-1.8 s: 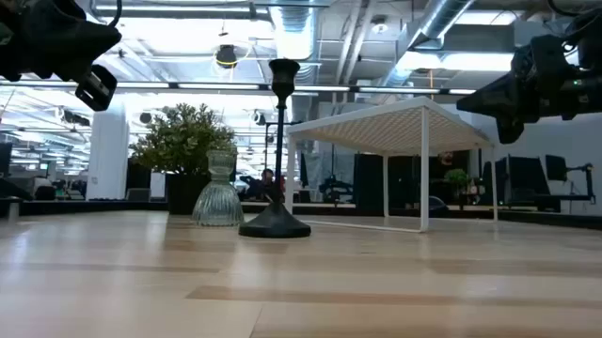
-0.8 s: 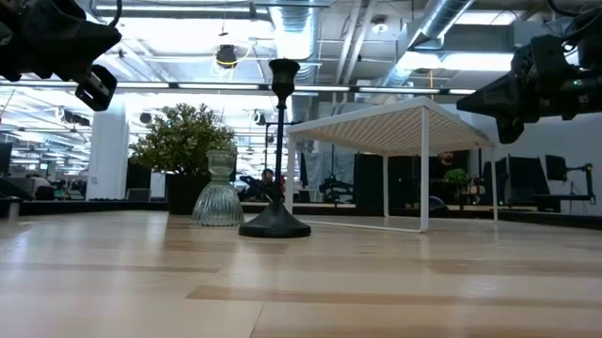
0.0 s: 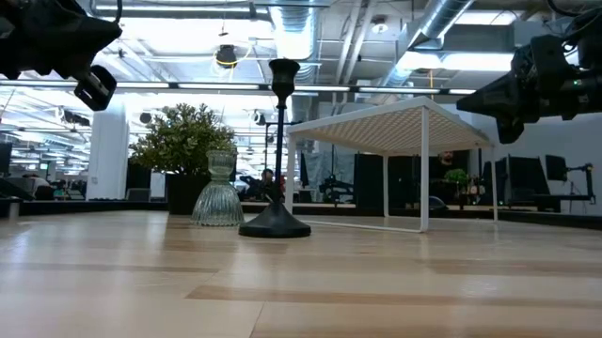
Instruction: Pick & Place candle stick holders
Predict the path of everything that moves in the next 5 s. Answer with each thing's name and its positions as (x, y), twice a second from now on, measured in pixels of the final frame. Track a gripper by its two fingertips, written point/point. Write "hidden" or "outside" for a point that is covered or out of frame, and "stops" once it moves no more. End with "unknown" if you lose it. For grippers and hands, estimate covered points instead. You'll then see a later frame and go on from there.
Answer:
robot's left gripper: (117, 34)/(115, 31) (123, 26)/(121, 23) outside outside outside outside (216, 30)/(225, 12) (218, 123)/(228, 115) (215, 124)/(220, 119) (213, 141)/(213, 141) (216, 144)/(216, 144)
robot's right gripper: (456, 105)/(456, 105) (456, 105)/(456, 105) (456, 105)/(456, 105) (457, 92)/(457, 92) outside outside outside outside (514, 39)/(515, 44) (530, 96)/(530, 97) (535, 110)/(535, 110)

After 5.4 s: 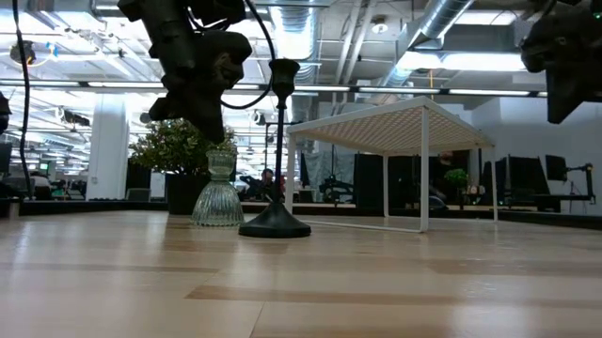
clear ribbed glass candle holder: (218, 189) (218, 189) (218, 189) (218, 189) (218, 189) (218, 189) (218, 189) (217, 189) (220, 189) (217, 185) (219, 125)
robot's left gripper: (218, 143)/(219, 143) (223, 141)/(223, 140) (232, 138)/(233, 138) (231, 142)/(232, 141) (242, 136)/(243, 135) (244, 125)/(250, 114) (225, 145)/(231, 138) (219, 175)/(223, 170) (217, 193)/(218, 191) (219, 182)/(220, 182) (212, 104)/(213, 102)
robot's right gripper: (549, 122)/(549, 122) outside outside (529, 11)/(529, 11) (523, 57)/(523, 57) stops

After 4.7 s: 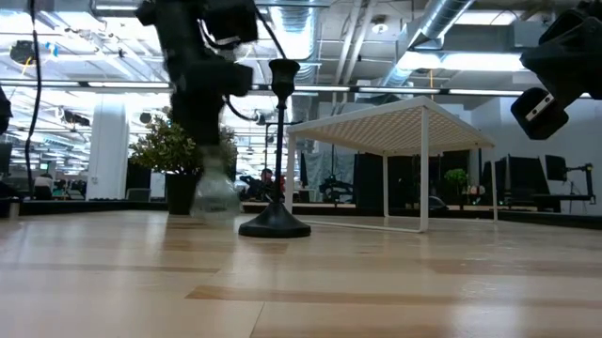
clear ribbed glass candle holder: (215, 184) (222, 86) hidden hidden hidden hidden hidden hidden (336, 11) (344, 38) (355, 65)
robot's left gripper: (215, 158)/(216, 157) (208, 66)/(209, 63) outside outside outside outside outside outside (315, 1)/outside (329, 25)/(331, 22) (342, 55)/(344, 53)

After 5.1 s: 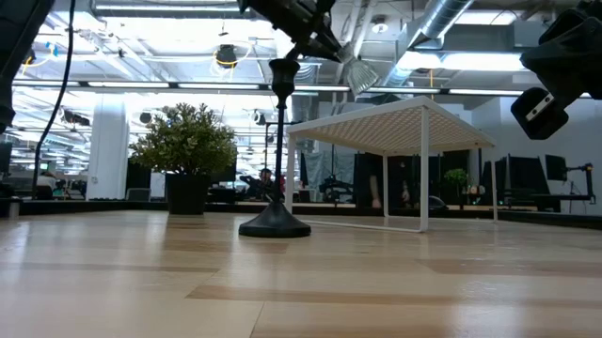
clear ribbed glass candle holder: (357, 70) (368, 85) (364, 95) (358, 102) (360, 101) (362, 100) (362, 100) (364, 103) (370, 104) stops
robot's left gripper: (343, 60)/(344, 58) (353, 73)/(355, 70) (354, 87)/(356, 85) (349, 93)/(351, 91) (348, 93)/(350, 91) (350, 92)/(352, 90) (350, 92)/(355, 88) (350, 90)/(361, 80) (350, 49)/(358, 38) (330, 28)/(330, 28) (361, 84)/(361, 84)

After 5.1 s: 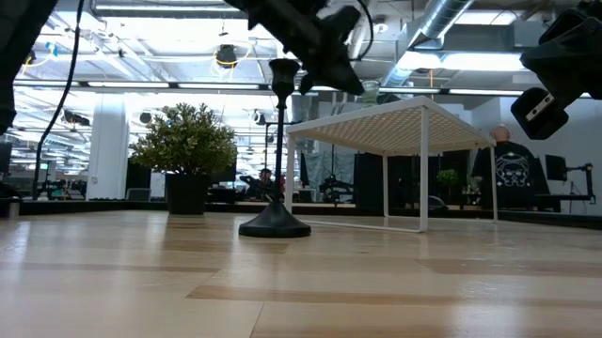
robot's left gripper: (363, 93)/(363, 93) (366, 97)/(366, 97) (371, 79)/(371, 79) outside outside outside outside outside outside outside outside
robot's right gripper: (523, 60)/(523, 60) (523, 60)/(523, 60) (523, 60)/(523, 60) (523, 60)/(523, 60) (501, 52)/(501, 53) (501, 23)/(500, 24) outside outside outside outside (383, 25)/(393, 33)

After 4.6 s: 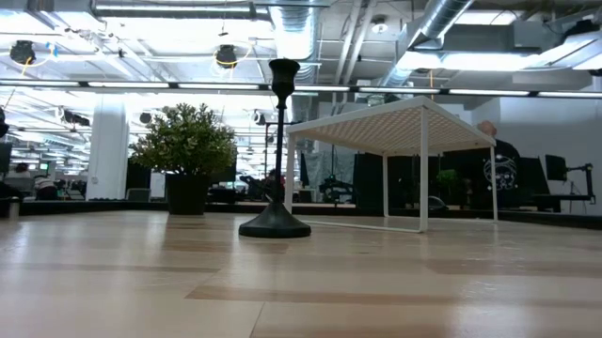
robot's right gripper: outside (379, 44)/(390, 51) (374, 83)/(382, 86) (375, 87)/(382, 92) (376, 98)/(382, 103) (384, 103)/(387, 107) (371, 69)/(380, 75) (370, 89)/(380, 95) (370, 99)/(379, 106) (375, 109)/(380, 113) (386, 114)/(387, 114)

